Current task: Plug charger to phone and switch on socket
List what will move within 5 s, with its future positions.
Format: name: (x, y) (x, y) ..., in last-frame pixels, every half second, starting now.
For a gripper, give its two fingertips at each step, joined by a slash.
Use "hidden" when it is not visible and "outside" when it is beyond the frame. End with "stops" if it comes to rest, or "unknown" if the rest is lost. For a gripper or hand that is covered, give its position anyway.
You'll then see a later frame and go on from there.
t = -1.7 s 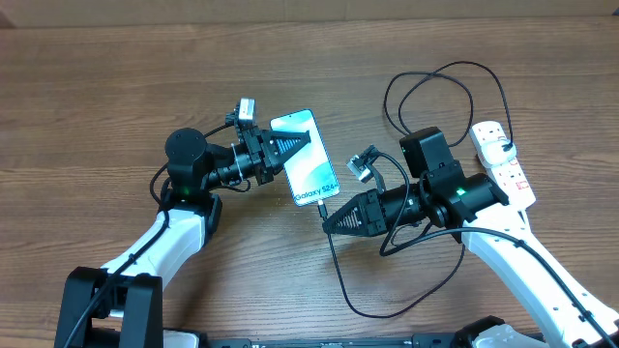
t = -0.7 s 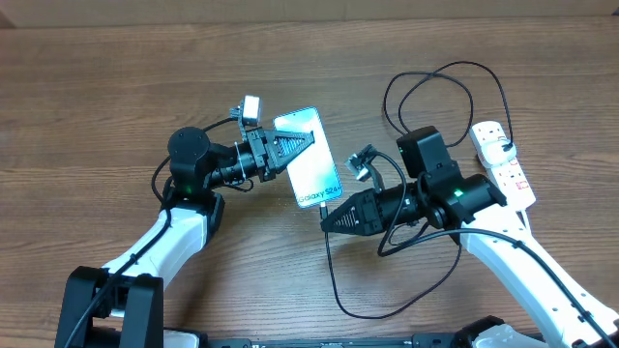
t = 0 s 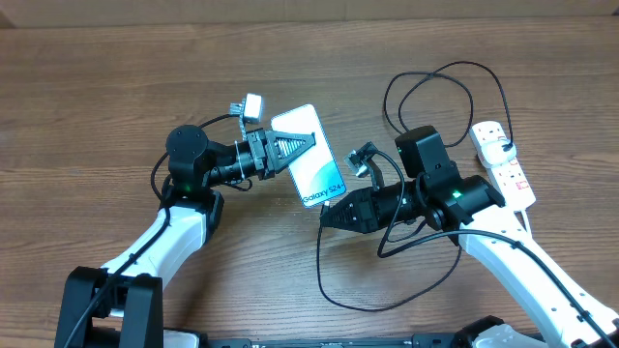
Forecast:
Galaxy S24+ smartphone: (309, 156) (278, 151) (259, 148) (247, 150) (230, 154) (224, 156) (221, 157) (221, 157) (221, 157) (221, 157) (239, 153)
black charging cable plug: (325, 209) (327, 198) (328, 191) (328, 191) hidden hidden hidden hidden hidden (365, 200) (329, 212)
robot's left gripper: (313, 143)/(313, 143) (297, 145)/(297, 145) (264, 137)/(265, 137) (240, 135)/(240, 135) (234, 141)/(234, 141) (226, 144)/(226, 144) (225, 144)/(225, 144) (225, 144)/(225, 144) (225, 144)/(225, 144) (225, 144)/(225, 144) (234, 140)/(234, 140)
robot's right gripper: (325, 220)/(325, 220) (333, 223)/(333, 223) (347, 194)/(388, 193) (311, 205)/(351, 203) (301, 197)/(324, 199) (326, 200)/(326, 200) (389, 193)/(413, 197) (374, 192)/(413, 200) (383, 198)/(404, 203) (377, 206)/(377, 206) (333, 225)/(333, 225)

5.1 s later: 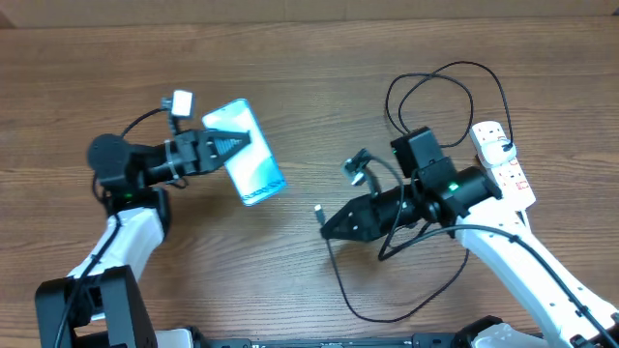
Galaxy S24+ smartphone: (244, 152) (260, 141) (263, 148) stops
black charging cable plug: (320, 215) (295, 218) (288, 211) (286, 208) (285, 207) (284, 206) (283, 207) (282, 207) (282, 207) (282, 207) (287, 210)
robot's left gripper: (248, 139)/(248, 139) (268, 126)/(268, 126) (270, 135)/(270, 135) (270, 137)/(270, 137) (270, 135)/(270, 135) (269, 134)/(269, 134) (269, 134)/(269, 134) (270, 135)/(270, 135) (270, 136)/(270, 136) stops
robot's right gripper: (325, 233)/(325, 233) (298, 240)/(298, 240) (293, 229)/(293, 229) stops

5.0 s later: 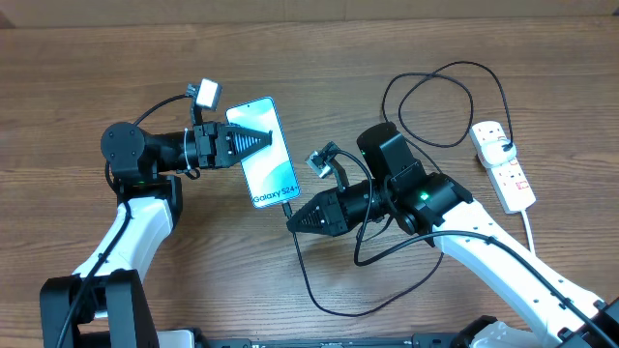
robot's left gripper: (270, 140)/(270, 140) (270, 135)/(270, 135) (270, 135)/(270, 135) (270, 136)/(270, 136) (270, 136)/(270, 136) (270, 135)/(270, 135) (269, 133)/(269, 133) (270, 135)/(270, 135) (282, 146)/(282, 146) (274, 142)/(274, 142) (274, 141)/(274, 141)
robot's right gripper: (291, 226)/(291, 226) (290, 229)/(290, 229) (290, 227)/(290, 227) (289, 225)/(289, 225) (289, 224)/(289, 224) (288, 222)/(288, 222) (287, 221)/(287, 221) (287, 222)/(287, 222) (285, 209)/(285, 209) (296, 225)/(296, 225) (292, 227)/(292, 227)

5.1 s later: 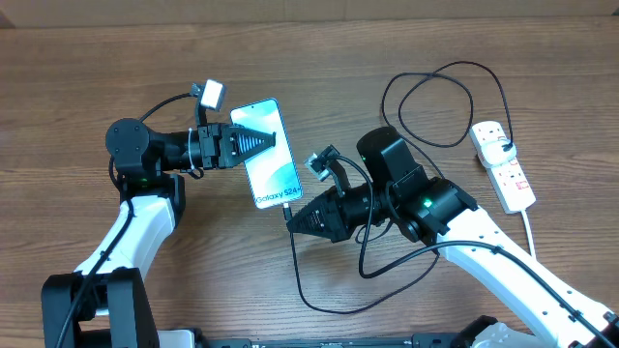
Galaxy S24+ smartphone: (266, 153) (266, 153) (266, 149) (268, 153) (268, 155) (266, 155) (262, 154) (250, 150) (238, 146) (235, 145) (230, 144)
black charging cable plug: (287, 212) (286, 212) (286, 212) (289, 216) (291, 217) (301, 214) (317, 209) hidden hidden hidden hidden
robot's left gripper: (274, 141)/(274, 141) (274, 141)/(274, 141) (273, 136)/(273, 136) (281, 143)/(281, 143) (275, 143)/(275, 143) (277, 145)/(277, 145) (268, 142)/(268, 142) (263, 140)/(263, 140) (241, 133)/(241, 133) (241, 133)/(241, 133) (233, 130)/(233, 130)
robot's right gripper: (291, 226)/(291, 226) (290, 225)/(290, 225) (290, 225)/(290, 225) (291, 227)/(291, 227) (294, 232)/(294, 232) (304, 234)/(304, 234) (334, 227)/(356, 221) (320, 223)/(350, 219) (322, 233)/(341, 233) (321, 236)/(332, 237) (323, 235)/(323, 235)

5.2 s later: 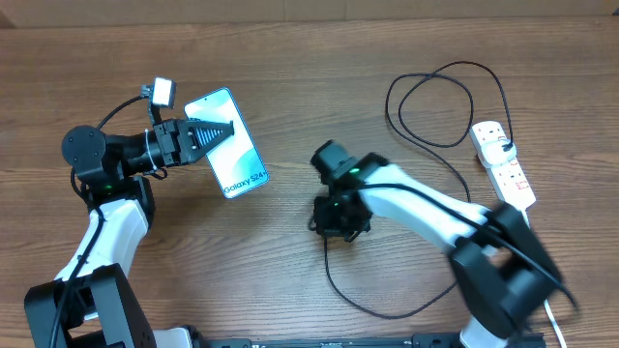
Galaxy S24+ smartphone: (226, 143) (238, 146) (247, 149) stops
black charging cable plug: hidden (280, 220) (269, 214) (269, 211) (269, 209) stops
robot's left gripper: (232, 130)/(232, 130) (245, 134)/(245, 134) (254, 136)/(254, 136) stops
robot's right gripper: (326, 234)/(326, 234) (295, 262)/(295, 262) (285, 255)/(285, 255) (286, 246)/(286, 246) stops

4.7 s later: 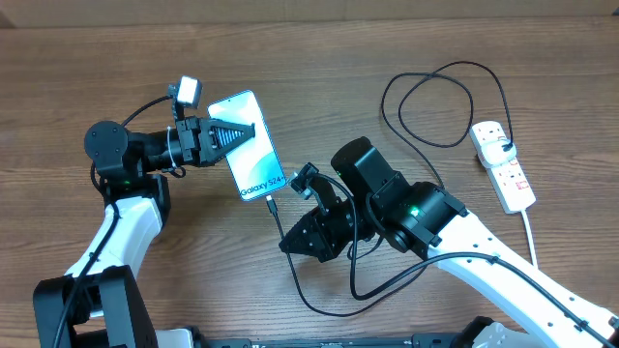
Galaxy S24+ smartphone: (247, 146) (247, 146) (247, 145) (247, 143) (247, 146) (247, 145) (245, 140) (244, 135) (252, 141) (254, 147) (262, 141)
black charging cable plug: (272, 205) (270, 204) (269, 202) (269, 199) (268, 202) (269, 200) (267, 196) (264, 193) (267, 200) (267, 206) (271, 200)
robot's left gripper: (253, 133)/(253, 133) (253, 133)/(253, 133) (253, 133)/(253, 133) (253, 131)/(253, 131) (253, 133)/(253, 133) (253, 131)/(253, 131) (252, 130)/(252, 130) (250, 121)/(250, 121) (264, 129)/(264, 129) (266, 134)/(266, 134) (271, 126)/(271, 126)
robot's right gripper: (285, 246)/(285, 246) (284, 246)/(284, 246) (283, 244)/(283, 244) (281, 238)/(281, 238) (281, 241)/(292, 231) (264, 231)/(280, 212) (266, 205)/(271, 200) (261, 190)/(261, 190) (262, 208)/(269, 203) (263, 211)/(263, 211) (261, 202)/(261, 201)

